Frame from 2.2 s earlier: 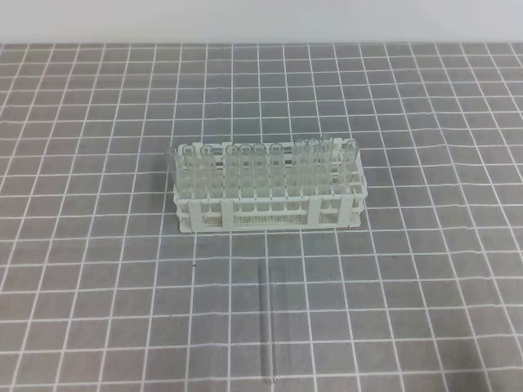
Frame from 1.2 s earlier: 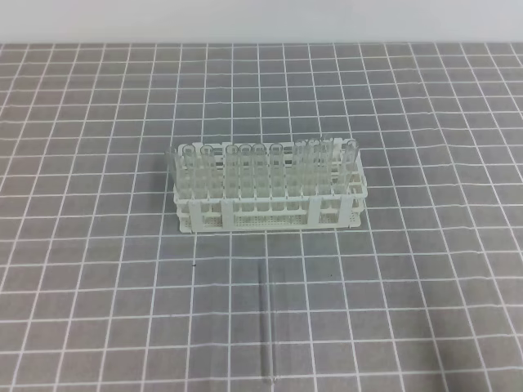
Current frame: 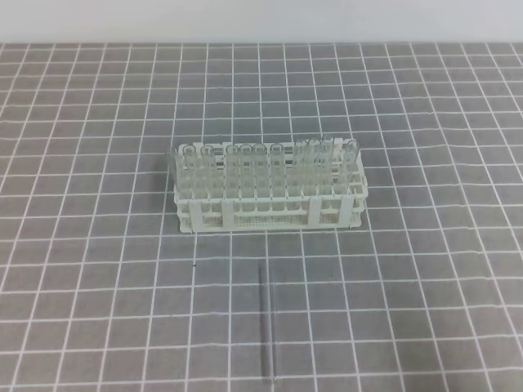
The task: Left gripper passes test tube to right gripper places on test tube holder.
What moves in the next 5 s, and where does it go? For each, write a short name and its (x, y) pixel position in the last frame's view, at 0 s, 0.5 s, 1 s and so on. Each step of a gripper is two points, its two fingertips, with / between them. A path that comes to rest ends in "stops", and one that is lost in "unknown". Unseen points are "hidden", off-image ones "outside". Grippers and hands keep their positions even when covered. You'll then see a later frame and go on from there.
clear glass test tube: (268, 321) (268, 321) (268, 321) (268, 321) (268, 321) (268, 321) hidden hidden hidden hidden (396, 358)
left gripper: outside (46, 267)/(47, 276) (164, 296)/(185, 313) (252, 347)/(307, 372) (241, 337)/(306, 360) (236, 344)/(314, 367) (237, 353)/(302, 371) (240, 360)/(283, 372) (250, 369)/(273, 373) (287, 375)/(297, 377) (362, 379)/(372, 383)
right gripper: outside (509, 300)/(516, 283) (487, 309)/(490, 292) (485, 314)/(487, 296) (483, 316)/(486, 298) (485, 309)/(489, 291) (486, 306)/(489, 288) (485, 305)/(489, 287) (485, 306)/(488, 288) (493, 296)/(496, 279) (513, 269)/(517, 255)

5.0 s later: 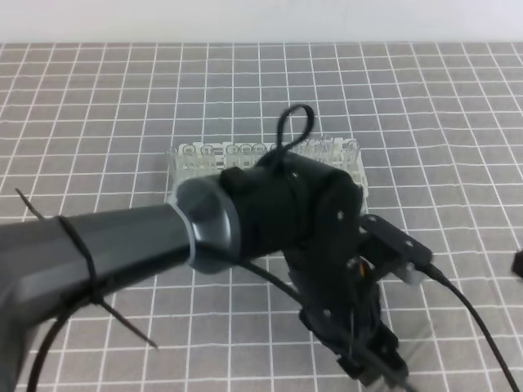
clear glass test tube: (396, 358) (399, 351) (394, 349) (390, 351) (391, 356) (408, 294) (347, 239) (253, 237) (213, 229) (199, 227) (203, 228)
left gripper: (362, 379)/(372, 383) (365, 384)/(375, 389) (360, 383)/(369, 390) (353, 380)/(360, 390) (351, 378)/(358, 389) (368, 313)/(375, 324) (309, 275)/(321, 286) (226, 284)/(244, 296) (200, 281)/(217, 291) (193, 277)/(210, 289) (198, 273)/(217, 288)
right gripper: (513, 269)/(517, 255) outside outside outside outside outside outside (391, 231)/(395, 210) (300, 225)/(301, 206) (249, 217)/(264, 193) (223, 208)/(266, 173)

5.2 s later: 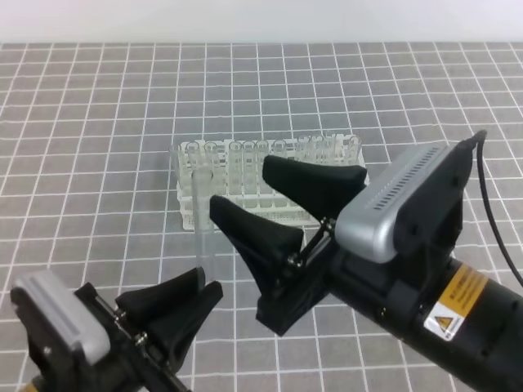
clear glass test tube: (204, 229) (205, 235) (206, 241) (211, 248) (213, 251) (216, 253) (218, 256) (220, 256) (226, 252) (235, 248) (262, 232)
left gripper: (200, 271)/(219, 287) (201, 277)/(219, 293) (202, 284)/(220, 299) (206, 289)/(224, 305) (208, 292)/(226, 308) (210, 293)/(228, 310) (212, 293)/(230, 310) (212, 293)/(230, 310) (208, 292)/(234, 317) (205, 297)/(246, 329) (217, 296)/(230, 310)
right gripper: (213, 204)/(266, 165) (207, 205)/(261, 165) (201, 205)/(255, 165) (186, 215)/(254, 165) (173, 218)/(240, 173) (163, 218)/(224, 181) (169, 218)/(206, 192) (171, 215)/(192, 200) (180, 208)/(197, 196) (189, 203)/(206, 192) (218, 182)/(235, 171)

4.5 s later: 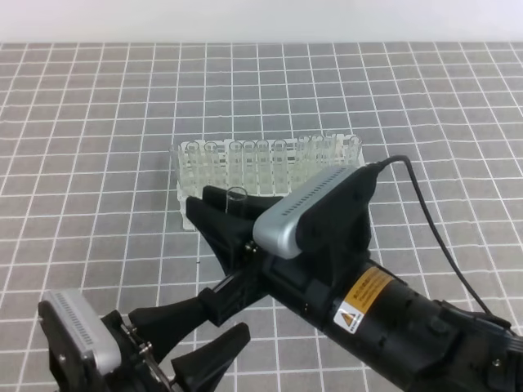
clear glass test tube: (235, 248) (262, 232) (269, 238) (271, 244) (269, 248) (271, 245) (282, 227) (342, 175) (378, 134) (389, 108) (375, 124)
left gripper: (205, 297)/(246, 329) (217, 296)/(230, 310) (139, 288)/(152, 307) (101, 317)/(113, 334) (89, 371)/(100, 382) (87, 382)/(97, 390) stops
right gripper: (189, 203)/(206, 192) (218, 182)/(235, 171) (222, 188)/(240, 176) (224, 193)/(241, 181) (223, 198)/(240, 187) (224, 195)/(241, 183) (242, 177)/(260, 166) (312, 124)/(329, 114) (354, 82)/(371, 74) (372, 57)/(389, 52) (360, 76)/(376, 71)

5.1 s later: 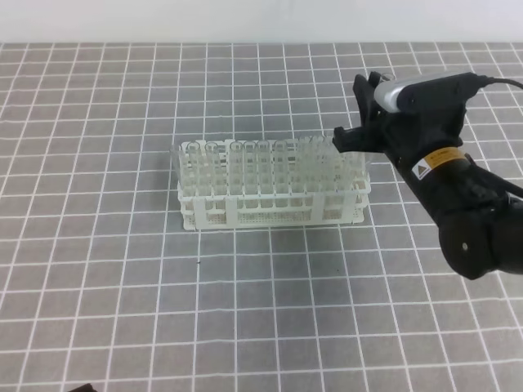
clear glass test tube: (372, 127) (366, 130) (367, 131) (364, 131) (363, 135) (363, 135) (360, 163) (360, 169) stops
right gripper: (358, 79)/(373, 75) (351, 84)/(366, 79) (352, 85)/(367, 80) (349, 88)/(364, 84) (348, 92)/(363, 88) (348, 92)/(363, 88) (340, 99)/(377, 87) (381, 82)/(406, 73) outside outside outside

